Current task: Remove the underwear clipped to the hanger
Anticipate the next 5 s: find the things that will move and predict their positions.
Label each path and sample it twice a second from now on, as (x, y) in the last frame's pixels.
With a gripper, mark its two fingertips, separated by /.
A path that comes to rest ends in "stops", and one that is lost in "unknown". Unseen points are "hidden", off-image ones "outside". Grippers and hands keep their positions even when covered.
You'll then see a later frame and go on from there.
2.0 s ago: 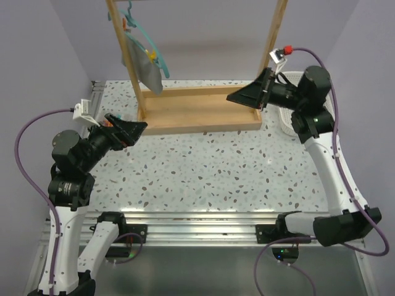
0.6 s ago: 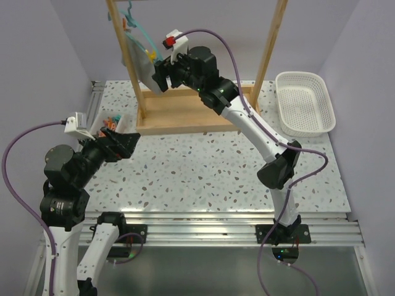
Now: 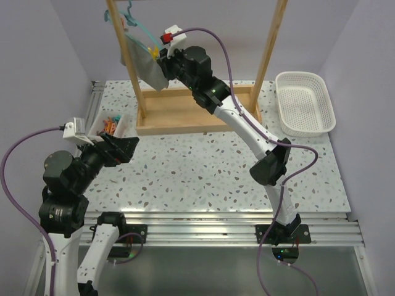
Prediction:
teal plastic hanger: (138, 35) (148, 28) (169, 27) (181, 55) (195, 109) (196, 146) (199, 147) (203, 146) (208, 146) (213, 148) (216, 150)
grey underwear: (145, 64) (153, 59) (172, 62) (186, 90) (207, 140) (201, 182) (204, 177) (206, 177) (210, 178) (214, 179) (216, 180)
orange clothespin: (122, 24) (133, 20) (151, 24) (162, 55) (175, 117) (173, 158) (177, 158) (179, 157) (184, 159) (189, 159) (192, 160)
yellow clothespin: (154, 53) (164, 44) (182, 42) (197, 72) (215, 124) (219, 159) (223, 159) (225, 159) (226, 160) (234, 159) (238, 158)
robot's left gripper: (118, 140)/(137, 137) (119, 143)/(137, 139) (120, 141)/(138, 137) (125, 132)/(143, 129) (135, 109)/(151, 110) (182, 120)/(199, 121) (196, 125)/(214, 126) (201, 126)/(208, 127) (205, 130)/(205, 130) (211, 131)/(212, 131) (219, 135)/(219, 135)
robot's right gripper: (159, 60)/(162, 58) (163, 48)/(167, 47) (183, 33)/(187, 31) (201, 60)/(205, 59) (219, 128)/(222, 127) (223, 156)/(226, 156) (228, 157)/(230, 157) (229, 157)/(231, 156) (225, 152)/(243, 149) (247, 153)/(270, 145) (228, 167)/(235, 158)

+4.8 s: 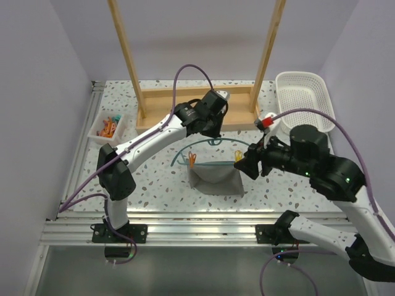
teal plastic hanger: (216, 149) (216, 151) (216, 152) (213, 149) (208, 147) (205, 146) (203, 145) (203, 144) (203, 141) (189, 137) (194, 141)
grey underwear: (216, 179) (216, 181) (215, 182) (213, 179) (211, 176) (209, 174) (208, 172) (208, 171) (204, 174) (194, 172) (195, 172)
orange clothespin: (192, 160) (191, 161) (191, 161) (189, 160) (186, 159) (183, 159) (182, 160) (181, 160) (178, 159) (167, 157) (174, 160)
yellow clothespin: (238, 158) hidden hidden hidden (228, 166) (228, 163) (230, 161) (231, 158) (229, 158) (238, 175) (241, 186)
robot's left gripper: (217, 135)/(218, 135) (218, 137)/(219, 137) (218, 138)/(219, 138) (217, 137)/(217, 137) (212, 134)/(212, 134) (199, 130)/(200, 130) (200, 127)/(201, 127) (199, 128)/(200, 128) (195, 126)/(195, 126) (176, 122)/(176, 122) (182, 127)/(182, 127)
robot's right gripper: (234, 163)/(243, 153) (226, 163)/(236, 154) (229, 162)/(237, 156) (222, 169)/(228, 162) (224, 174)/(237, 160) (230, 166)/(250, 169) (226, 162)/(242, 172) (224, 157)/(230, 163) (224, 163)/(226, 164) (237, 184)/(240, 184) (218, 182)/(230, 178)

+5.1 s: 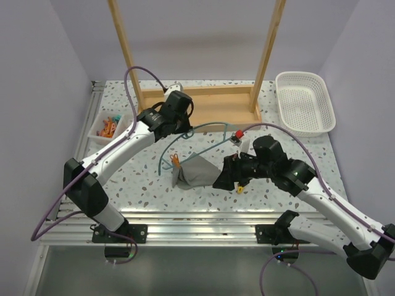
teal plastic hanger: (195, 141) (216, 141) (228, 137) (230, 137) (223, 140) (219, 139) (222, 138) (222, 138) (222, 138) (222, 138) (217, 138)
grey underwear: (196, 173) (201, 173) (208, 176) stops
orange clothespin: (175, 161) (200, 164) (209, 166) (209, 165) (205, 169) (200, 161) (203, 166) (204, 165) (204, 165) (203, 165) (197, 164)
robot's left gripper: (187, 127)/(187, 126) (213, 132)/(213, 132) (222, 128)/(223, 128) (223, 128)/(223, 128) (214, 130)/(215, 130) (212, 129)/(212, 128) (216, 129)/(216, 129) (217, 129)/(217, 129) (217, 130)/(217, 130) (217, 130)/(217, 130) (213, 128)/(214, 127)
robot's right gripper: (214, 185)/(224, 179) (196, 179)/(204, 166) (199, 165)/(213, 152) (194, 167)/(208, 155) (197, 181)/(208, 169) (201, 187)/(211, 173) (192, 178)/(203, 163) (186, 179)/(196, 164) (190, 169)/(202, 154) (186, 180)/(195, 165) (198, 195)/(207, 182)

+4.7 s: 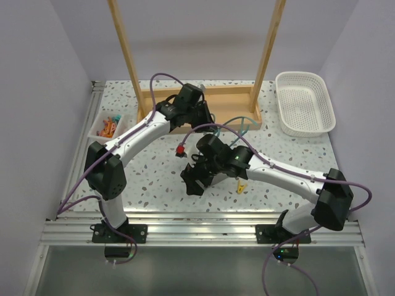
teal plastic hanger: (221, 139) (212, 137) (212, 139) (219, 144) (227, 147) (231, 147) (230, 142) (224, 138) (217, 143) (208, 145) (207, 143)
orange clothespin: (201, 165) (193, 164) (189, 166) (193, 172) (199, 175) (203, 171) (203, 168) (202, 166) (195, 166) (193, 161) (195, 158)
robot's left gripper: (216, 130)/(217, 130) (207, 125)/(208, 125) (203, 126)/(204, 126) (203, 130)/(203, 130) (208, 132)/(209, 132) (212, 128)/(212, 128) (210, 126)/(211, 126) (206, 122)/(206, 122) (200, 121)/(201, 121) (205, 127)/(205, 127) (199, 122)/(200, 122)
robot's right gripper: (188, 193)/(195, 179) (204, 195)/(217, 181) (197, 186)/(214, 189) (195, 170)/(203, 185) (196, 166)/(205, 183) (199, 172)/(209, 185) (202, 174)/(206, 176) (203, 175)/(203, 175) (199, 188)/(206, 183) (200, 190)/(207, 181) (205, 181)/(219, 175)

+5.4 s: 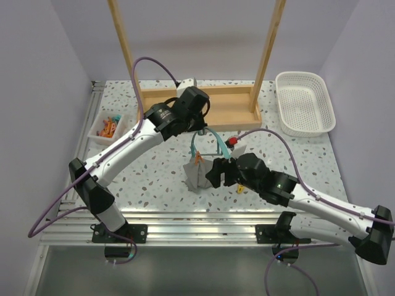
teal plastic hanger: (209, 142) (200, 131) (202, 125) (203, 120) (200, 120) (192, 121) (181, 135) (170, 147) (178, 147) (182, 148) (184, 149)
orange clothespin: (198, 158) (197, 153) (205, 150) (211, 146) (213, 151) (213, 162) (215, 182) (213, 193) stops
robot's left gripper: (200, 122)/(201, 122) (196, 116)/(197, 116) (199, 106)/(199, 106) (201, 106)/(202, 106) (200, 104)/(201, 104) (188, 104)/(189, 104) (177, 117)/(178, 117) (165, 129)/(165, 129) (174, 129)/(175, 129) (178, 130)/(178, 130) (159, 124)/(184, 124)
robot's right gripper: (206, 175)/(221, 169) (208, 166)/(226, 153) (203, 167)/(221, 153) (207, 154)/(226, 146) (212, 151)/(212, 151) (219, 169)/(219, 169) (213, 180)/(231, 171) (225, 158)/(245, 145) (206, 172)/(224, 161) (198, 161)/(203, 158) (205, 161)/(207, 160)

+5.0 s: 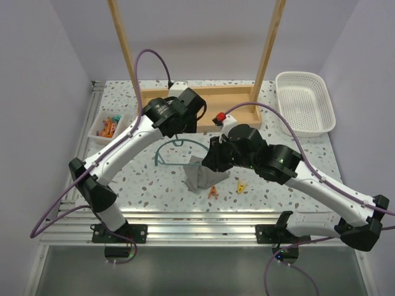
teal plastic hanger: (183, 150) (211, 115) (238, 34) (240, 22) (239, 27) (239, 32) stops
grey underwear: (204, 173) (204, 173) (204, 173) (204, 173) (204, 173) (204, 173) (204, 173) (204, 173) (207, 173) (240, 153) (288, 128)
robot's left gripper: (160, 125)/(185, 126) (124, 101)/(149, 89) (146, 127)/(168, 120) (147, 135)/(169, 128) (148, 135)/(170, 129) (151, 135)/(172, 128) (158, 142)/(178, 136) (154, 144)/(175, 136) (151, 145)/(172, 137) stops
robot's right gripper: (203, 161)/(206, 160) (230, 128)/(233, 128) (250, 61)/(254, 61) (251, 46)/(255, 46) (241, 51)/(261, 51) (256, 117)/(280, 117) (213, 178)/(232, 172) (192, 176)/(209, 170) (204, 174)/(204, 174) (252, 129)/(252, 129) (299, 102)/(299, 102)

